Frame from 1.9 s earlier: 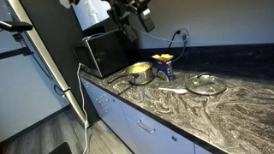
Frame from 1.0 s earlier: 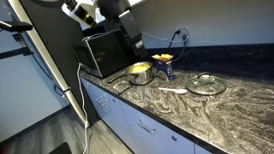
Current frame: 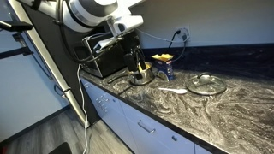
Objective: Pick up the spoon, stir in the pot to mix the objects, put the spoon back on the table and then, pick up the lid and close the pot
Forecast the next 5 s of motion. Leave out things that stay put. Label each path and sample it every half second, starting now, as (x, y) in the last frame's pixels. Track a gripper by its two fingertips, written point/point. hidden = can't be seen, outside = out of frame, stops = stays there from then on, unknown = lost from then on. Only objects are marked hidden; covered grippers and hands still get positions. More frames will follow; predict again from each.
white plastic spoon: (174, 91) (174, 91) (174, 91) (174, 91) (174, 91) (174, 91) (174, 91) (174, 91) (172, 88) (159, 78) (139, 66)
gripper: (141, 78)/(144, 69) (142, 83)/(150, 73) (145, 88)/(153, 77) (150, 88)/(157, 77) (157, 88)/(163, 78) (162, 90)/(168, 80) (164, 92)/(168, 84) (165, 91)/(167, 89) (165, 89)/(166, 88) (151, 77)/(152, 76) (129, 61)/(130, 60)

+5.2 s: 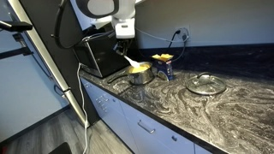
white plastic spoon: (131, 61) (130, 62) (130, 61) (134, 60) (138, 65) (140, 68) (138, 68) (140, 68) (141, 68) (140, 68) (136, 69)
gripper: (123, 56)/(125, 55) (123, 56)/(125, 55) (124, 55)/(125, 54) (129, 52)/(131, 52) (136, 59)/(137, 58) (137, 63)/(138, 63) (136, 65)/(137, 65) (138, 66)/(140, 65) (141, 66)/(142, 65) (138, 65)/(139, 64) (132, 64)/(133, 63)

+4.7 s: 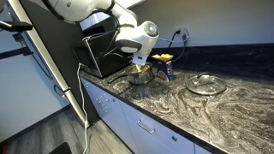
white plastic spoon: (138, 68) (135, 69) (137, 68) (138, 66) (137, 59) (140, 53) (154, 68) (154, 89) (153, 98) (156, 99) (156, 99)
gripper: (136, 65)/(137, 64) (132, 64)/(133, 64) (136, 66)/(137, 66) (137, 64)/(138, 64) (130, 52)/(132, 51) (134, 45)/(136, 44) (148, 61)/(150, 60) (148, 83)/(150, 82) (147, 91)/(149, 91) (149, 94)/(152, 93) (147, 92)/(158, 87)

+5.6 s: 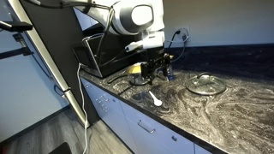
glass pot lid: (206, 85) (206, 85) (206, 85) (206, 85) (206, 85) (206, 85) (206, 85) (207, 86) (203, 76) (187, 68) (165, 61)
gripper: (151, 84)/(165, 76) (153, 87)/(166, 78) (179, 80)/(185, 68) (198, 76)/(194, 66) (208, 76)/(198, 67) (213, 78)/(204, 71) (212, 78)/(209, 75) (211, 78)/(210, 76) (208, 68)/(207, 66) (198, 59)/(199, 57) (165, 52)/(165, 51)

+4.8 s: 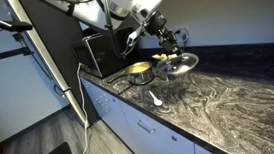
glass pot lid: (178, 64) (148, 58) (144, 60) (127, 59) (128, 59) (132, 60) (137, 62) (139, 64) (140, 66) stops
gripper: (181, 54)/(181, 53) (150, 49)/(150, 48) (148, 52)/(148, 51) (129, 50)/(129, 50) (130, 51)/(129, 51) (133, 52)/(133, 52) (138, 54)/(137, 54) (141, 56)/(140, 56) (141, 59)/(140, 58) stops

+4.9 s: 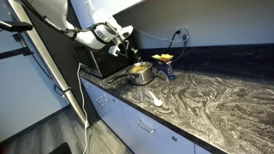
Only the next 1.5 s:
gripper: (141, 60)/(140, 60) (142, 59)/(139, 58) (137, 48)/(130, 47) (139, 40)/(129, 41)

